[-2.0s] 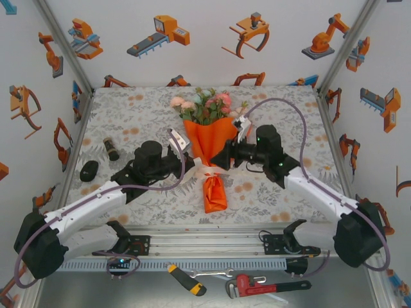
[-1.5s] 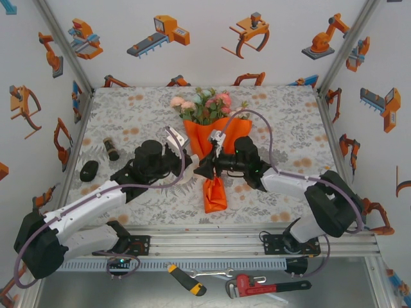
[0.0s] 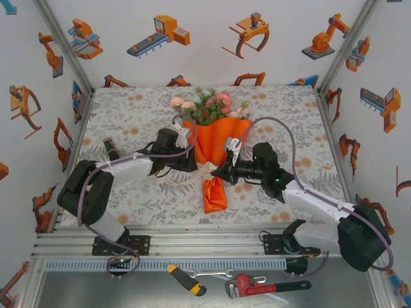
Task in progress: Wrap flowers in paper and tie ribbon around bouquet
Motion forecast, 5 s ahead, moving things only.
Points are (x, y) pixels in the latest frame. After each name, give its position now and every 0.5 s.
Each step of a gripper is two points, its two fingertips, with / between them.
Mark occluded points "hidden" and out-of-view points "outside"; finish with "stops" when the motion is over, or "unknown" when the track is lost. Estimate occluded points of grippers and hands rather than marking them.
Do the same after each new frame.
robot's left gripper: (187, 155)/(197, 158) (191, 150)/(192, 150) (176, 153)/(177, 153) (201, 169)/(203, 168) (208, 163)/(219, 165) (192, 147)/(202, 150) (193, 142)/(201, 139) (200, 146)/(206, 143) (203, 147)/(210, 144) (206, 153)/(212, 150) (209, 153)/(209, 153)
robot's right gripper: (211, 166)/(211, 166) (211, 166)/(211, 166) (220, 156)/(220, 156) (219, 152)/(219, 152) (221, 150)/(221, 150) (214, 150)/(214, 150) (207, 157)/(207, 157) (204, 157)/(204, 157) (204, 160)/(204, 160) stops

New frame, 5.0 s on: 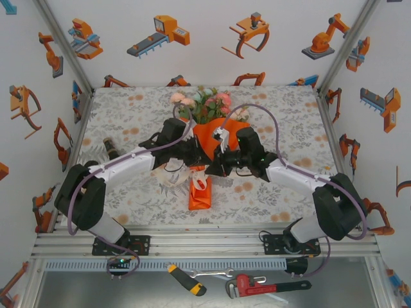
bouquet in orange paper: (206, 136) (206, 136) (206, 136) (207, 136) (209, 137) (211, 133) (213, 130) stops
cream ribbon: (195, 176) (194, 175) (193, 175) (194, 173) (194, 171) (195, 167) (193, 166) (195, 166) (196, 165) (201, 164) (203, 166)
robot's left gripper: (210, 153)/(210, 153) (204, 151)/(204, 151) (202, 149)/(202, 149) (191, 143)/(191, 143) (186, 144)/(186, 144) (183, 146)/(183, 146) (181, 147)/(181, 147) (181, 148)/(181, 148) (180, 149)/(180, 149) (175, 148)/(175, 148) (174, 148)/(174, 148)
robot's right gripper: (204, 163)/(205, 162) (206, 164)/(212, 161) (205, 173)/(212, 172) (214, 173)/(220, 171) (208, 177)/(216, 175) (214, 168)/(214, 168) (215, 166)/(217, 163) (217, 160)/(225, 157) (223, 158)/(231, 155) (235, 153)/(242, 150) (241, 153)/(242, 153)

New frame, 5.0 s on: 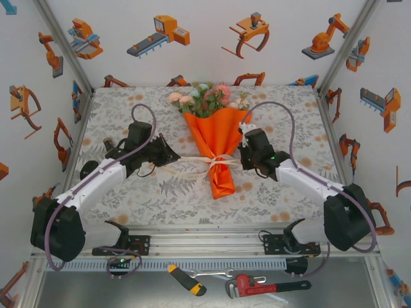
cream ribbon: (203, 166) (204, 167) (202, 169) (200, 170) (202, 172) (202, 175) (202, 175) (203, 173) (204, 173) (203, 170) (202, 168)
robot's left gripper: (174, 148)/(174, 148) (173, 149)/(173, 149) (173, 151)/(173, 151) (174, 157)/(179, 156) (185, 130)/(194, 130) (214, 152)/(220, 152) (218, 157)/(219, 157) (221, 148)/(221, 148) (212, 147)/(214, 147) (197, 146)/(207, 146) (189, 160)/(201, 162)
robot's right gripper: (241, 153)/(243, 152) (244, 158)/(252, 157) (240, 155)/(240, 155) (212, 161)/(212, 161) (216, 179)/(216, 179) (217, 180)/(217, 180) (217, 180)/(217, 180) (217, 179)/(218, 178) (221, 171)/(222, 171) (221, 158)/(221, 158) (215, 155)/(215, 155)

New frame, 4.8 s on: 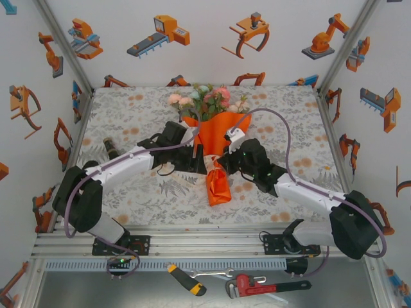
robot's left gripper: (194, 161)/(205, 162) (182, 160)/(193, 162) (196, 154)/(200, 153) (192, 164)/(196, 155) (200, 160)/(200, 160) (194, 161)/(194, 161) (192, 165)/(193, 163) (188, 165)/(192, 160) (186, 166)/(190, 160) (174, 169)/(181, 164) (177, 174)/(184, 169)
robot's right gripper: (219, 152)/(219, 152) (207, 158)/(207, 158) (206, 154)/(206, 154) (206, 154)/(206, 154) (201, 160)/(202, 159) (218, 153)/(223, 151) (209, 158)/(213, 155) (203, 161)/(208, 156) (205, 163)/(209, 158) (204, 156)/(207, 153) (200, 158)/(205, 154)

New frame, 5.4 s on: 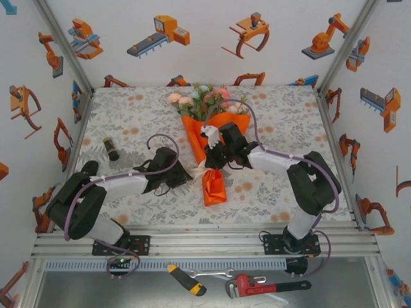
robot's left gripper: (180, 173)/(185, 169) (178, 170)/(184, 167) (180, 167)/(186, 166) (183, 163)/(183, 163) (198, 161)/(198, 161) (190, 158)/(190, 158) (193, 155)/(193, 155) (192, 157)/(192, 157) (196, 157)/(196, 157) stops
robot's right gripper: (203, 158)/(204, 157) (203, 157)/(203, 157) (203, 157)/(203, 157) (205, 154)/(205, 154) (204, 153)/(204, 153) (201, 154)/(202, 153) (200, 154)/(203, 153) (205, 152)/(209, 150) (204, 152)/(204, 152) stops

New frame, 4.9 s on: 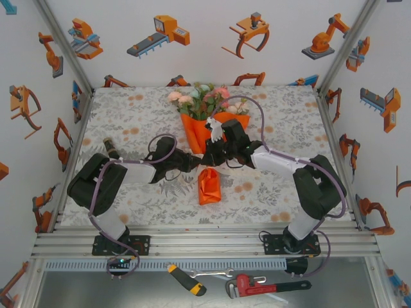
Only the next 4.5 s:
robot's left gripper: (195, 157)/(195, 157) (197, 156)/(197, 156) (198, 156)/(198, 156) (199, 155)/(199, 155) (199, 155)/(199, 155) (199, 154)/(199, 154) (181, 141)/(185, 134) (178, 153)/(187, 151) (195, 158)/(203, 159) (188, 156)/(188, 156)
robot's right gripper: (200, 154)/(202, 153) (207, 151)/(209, 150) (210, 154)/(211, 153) (208, 152)/(213, 151) (205, 153)/(210, 151) (206, 151)/(206, 151) (212, 149)/(212, 149) (218, 152)/(218, 152) (218, 152)/(218, 152) (230, 157)/(230, 157)

